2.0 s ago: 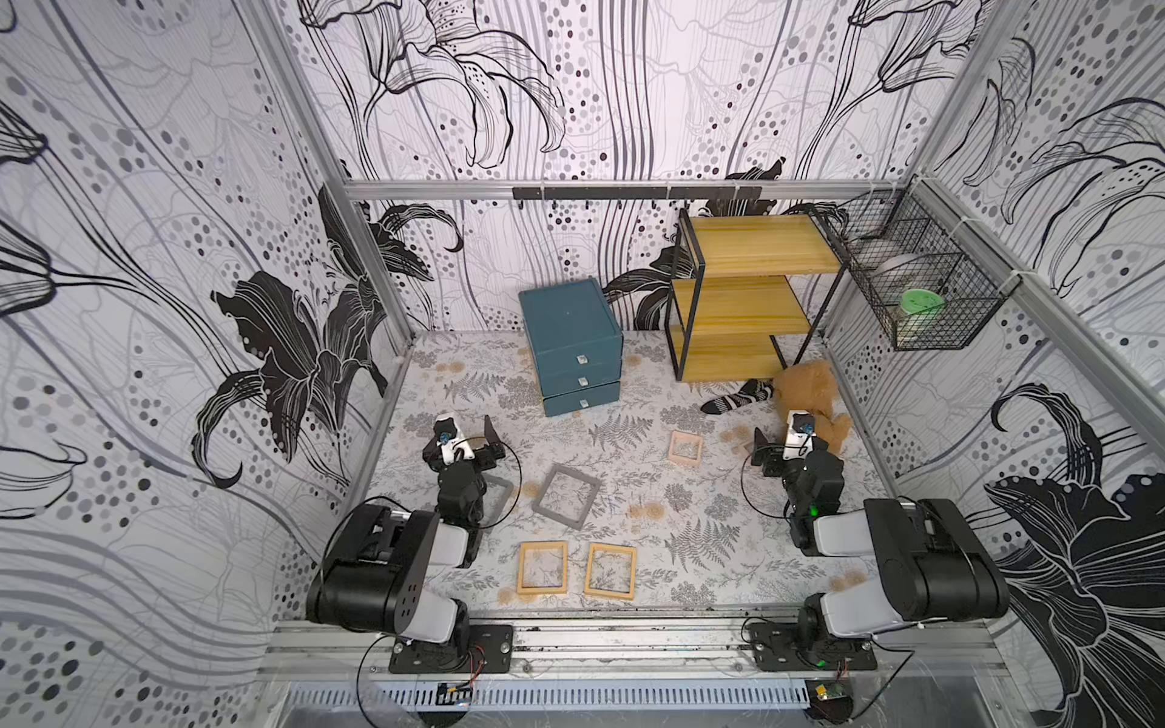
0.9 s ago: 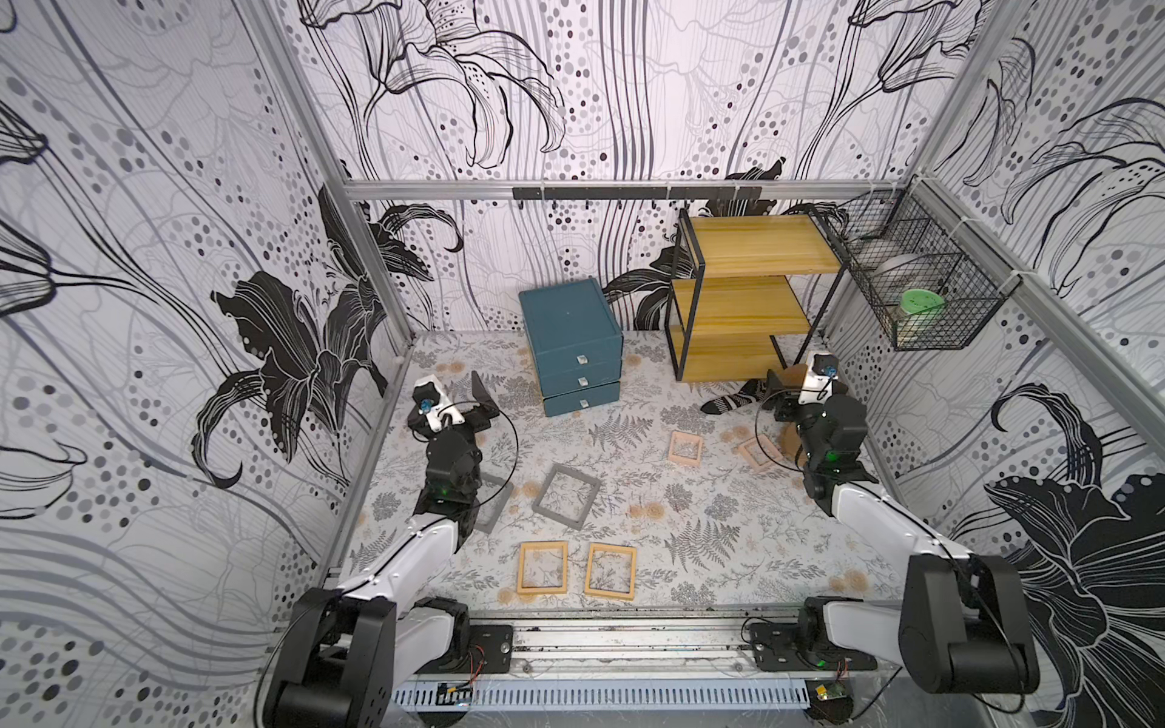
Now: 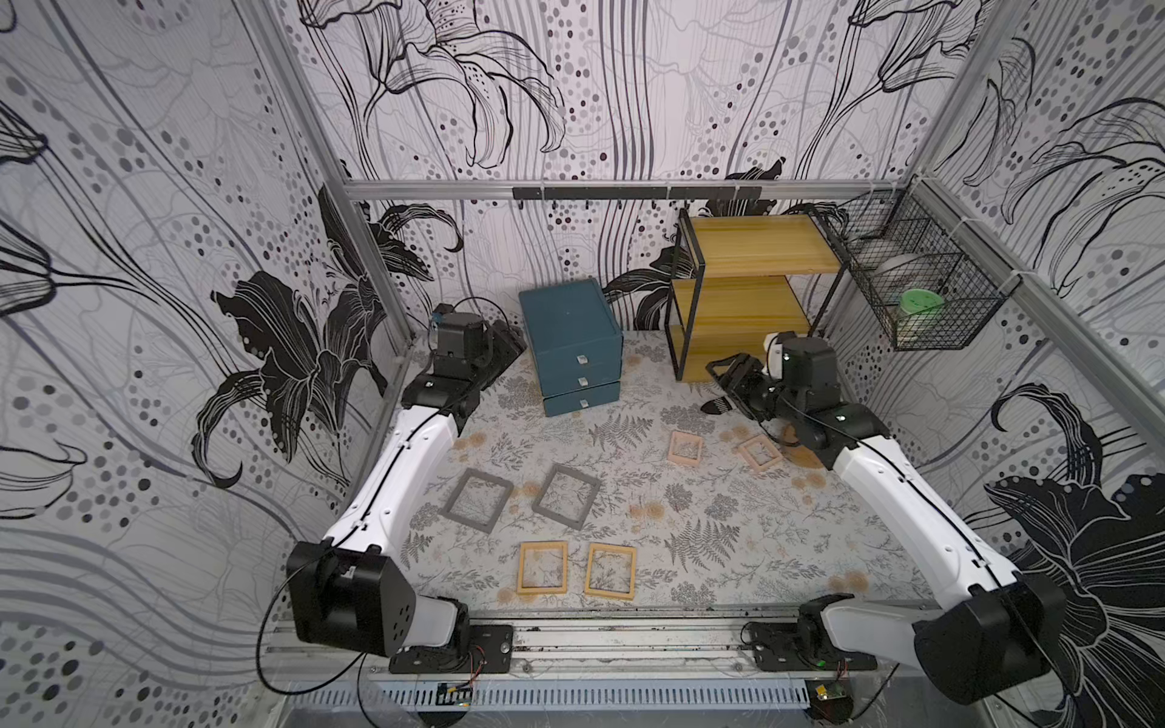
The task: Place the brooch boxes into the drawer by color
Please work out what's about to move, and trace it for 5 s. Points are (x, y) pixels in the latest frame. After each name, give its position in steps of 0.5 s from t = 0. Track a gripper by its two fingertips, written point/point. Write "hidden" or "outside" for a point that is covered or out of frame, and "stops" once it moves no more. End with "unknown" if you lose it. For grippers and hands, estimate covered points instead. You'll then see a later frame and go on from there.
teal top drawer: (572, 333) (572, 333) (572, 333) (572, 333) (572, 333) (572, 333) (572, 333) (576, 344) (582, 360) (587, 375) (592, 385)
left gripper: (499, 328)/(521, 344) (522, 328)/(539, 346) stops
right gripper: (708, 366)/(728, 399) (641, 371)/(652, 391) (619, 366)/(629, 386) (598, 361)/(605, 380) (587, 357)/(594, 374) (582, 358)/(587, 369) (581, 360)/(585, 366) (586, 371)/(589, 377) (593, 389)/(597, 395) (600, 407)/(604, 412) (605, 419)/(609, 425)

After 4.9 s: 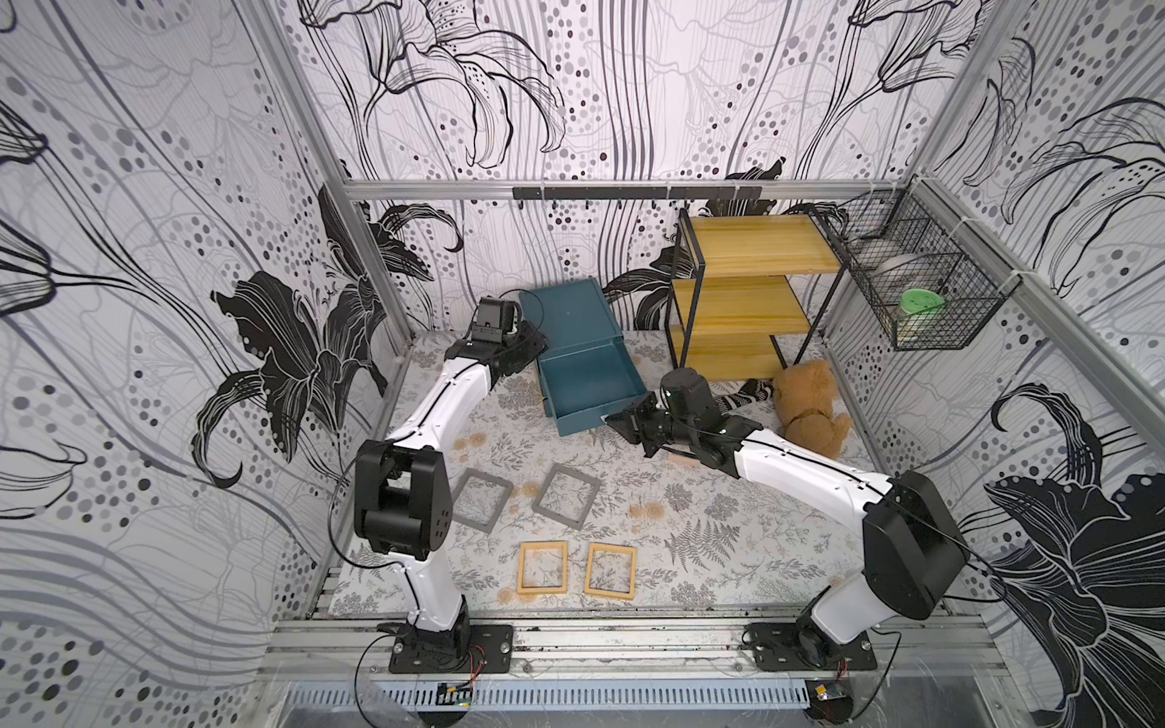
left gripper: (530, 328)/(544, 346) (530, 328)/(544, 346) (530, 328)/(544, 346) (530, 328)/(544, 346) (521, 324)/(537, 346) (519, 340)/(535, 368) (543, 388)/(557, 414) (563, 423)/(569, 452) (572, 433)/(573, 464) stops
right gripper: (604, 419)/(608, 424) (608, 422)/(612, 428) (608, 420)/(613, 435) (613, 413)/(623, 439) (633, 408)/(648, 437) (675, 404)/(703, 430) (677, 422)/(707, 435) (672, 437)/(705, 443) (665, 448)/(703, 453) stops

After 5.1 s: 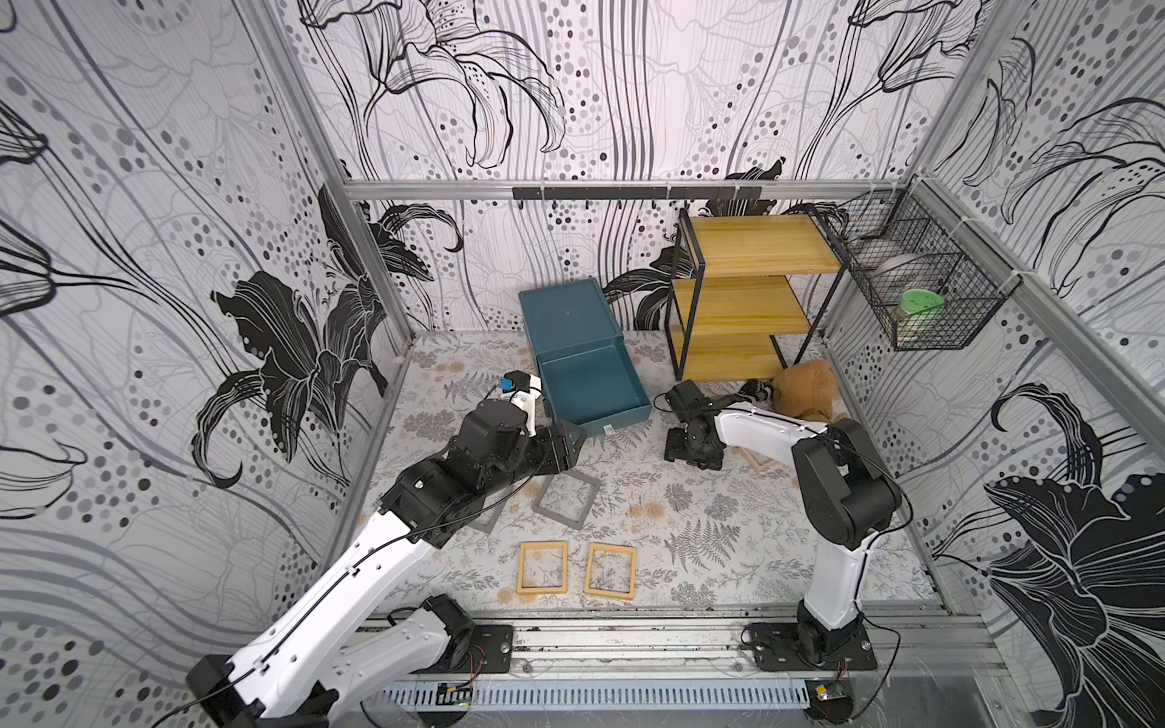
pink square brooch box: (684, 446) (694, 435) (675, 391) (622, 379) (588, 378) (577, 391) (573, 399) (572, 404) (575, 413) stops
left gripper: (575, 430)/(577, 460) (570, 424)/(572, 455) (550, 416)/(558, 449) (532, 421)/(543, 454) (522, 424)/(533, 457) (522, 424)/(533, 457) (522, 424)/(533, 457) (523, 424)/(534, 457) (524, 424)/(535, 457) (530, 420)/(541, 453) (564, 422)/(570, 453)
right gripper: (666, 457)/(699, 460) (677, 450)/(708, 453) (661, 409)/(691, 411) (611, 396)/(640, 394) (577, 393)/(606, 389) (566, 405)/(595, 399) (562, 412)/(591, 404) (560, 413)/(591, 405) (555, 409)/(595, 402) (588, 379)/(623, 375) (686, 379)/(719, 384)

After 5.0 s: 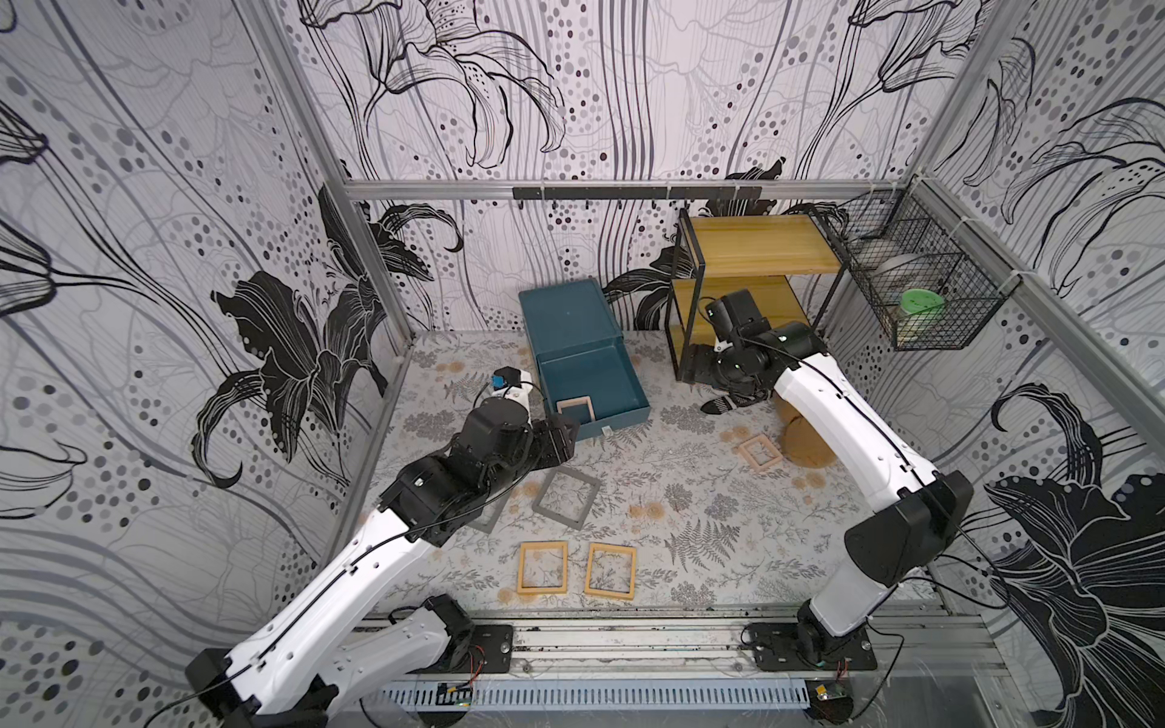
pink square brooch box: (759, 453) (759, 453) (759, 453) (759, 453) (759, 453) (759, 453) (755, 451) (730, 423) (675, 379) (626, 367) (606, 370)
left gripper: (564, 422)/(570, 453) (583, 426)/(585, 458) (602, 430)/(600, 463) (621, 433)/(615, 468) (621, 433)/(615, 468) (621, 433)/(615, 468) (621, 433)/(615, 468) (612, 427)/(609, 462) (583, 414)/(587, 447) (554, 405)/(564, 436) (546, 404)/(557, 435)
right gripper: (686, 379)/(719, 384) (703, 396)/(737, 412) (719, 414)/(755, 440) (735, 431)/(774, 468) (734, 434)/(774, 471) (734, 436)/(772, 473) (731, 437)/(766, 471) (709, 422)/(742, 442) (662, 394)/(690, 396) (613, 385)/(642, 383) (593, 387)/(623, 383)

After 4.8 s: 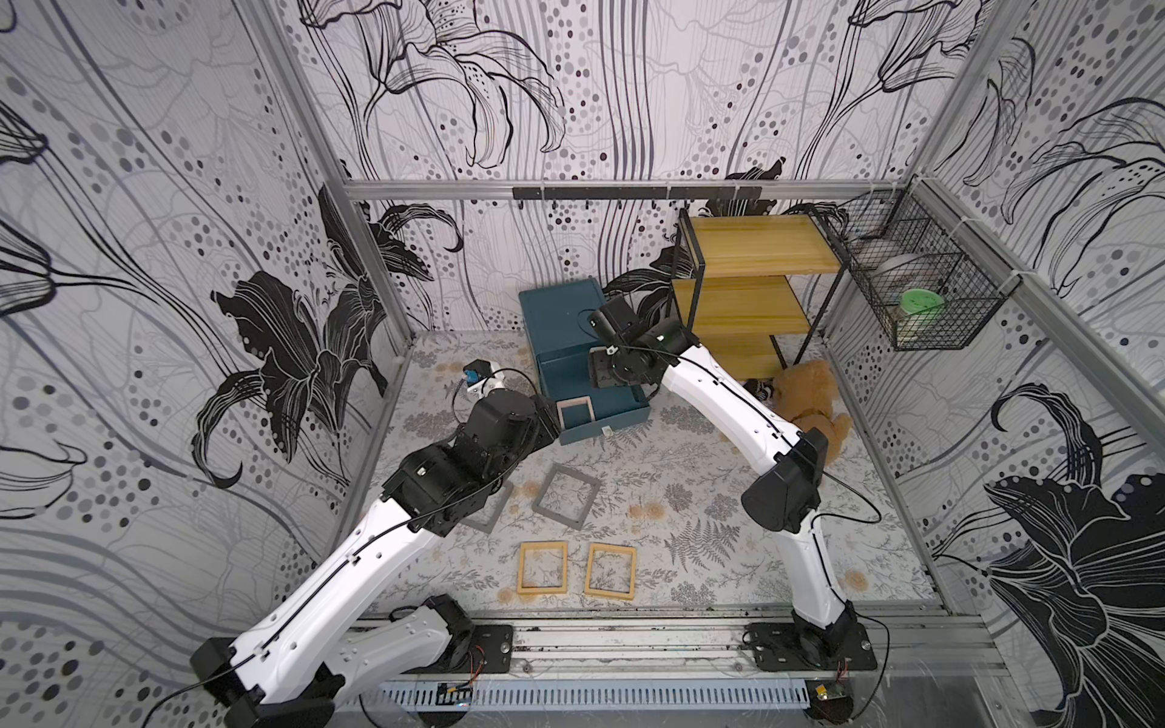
pink square brooch box: (606, 364) (606, 379) (606, 389) stops
left gripper: (546, 404)/(557, 435) (546, 404)/(557, 435) (548, 404)/(558, 435) (550, 404)/(561, 435) (542, 391)/(554, 420) (529, 358)/(542, 382) (534, 327)/(549, 348) stops
right gripper: (593, 382)/(623, 379) (593, 394)/(623, 389) (593, 402)/(623, 396) (590, 402)/(625, 396) (600, 395)/(633, 394) (626, 397)/(647, 409) (634, 431)/(651, 446) (633, 436)/(648, 450) (624, 431)/(637, 442) (615, 429)/(626, 441) (608, 431)/(619, 442)

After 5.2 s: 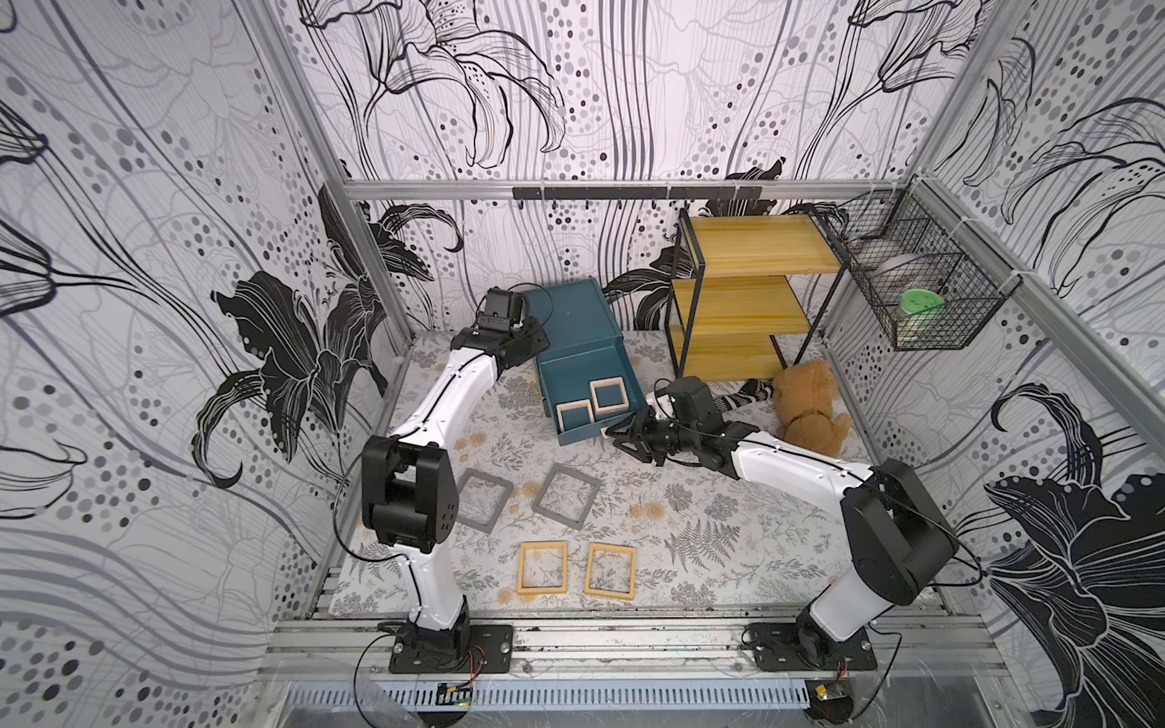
teal top drawer: (593, 389) (593, 389) (588, 375) (582, 360) (579, 351) (575, 340) (572, 329) stops
pink square brooch box: (575, 417) (575, 417) (572, 400) (568, 388) (564, 377) (561, 364) hidden hidden hidden hidden hidden
pink square brooch box: (610, 395) (610, 395) (606, 380) (601, 366) (597, 357) (593, 349) hidden hidden hidden hidden hidden
right gripper: (606, 431)/(617, 442) (604, 430)/(613, 440) (601, 402)/(608, 411) (595, 388)/(604, 399) (593, 377)/(601, 386) (588, 362)/(595, 373) (584, 346)/(592, 359) (596, 365)/(605, 379) (594, 374)/(604, 389) (585, 376)/(596, 390) (581, 377)/(590, 391)

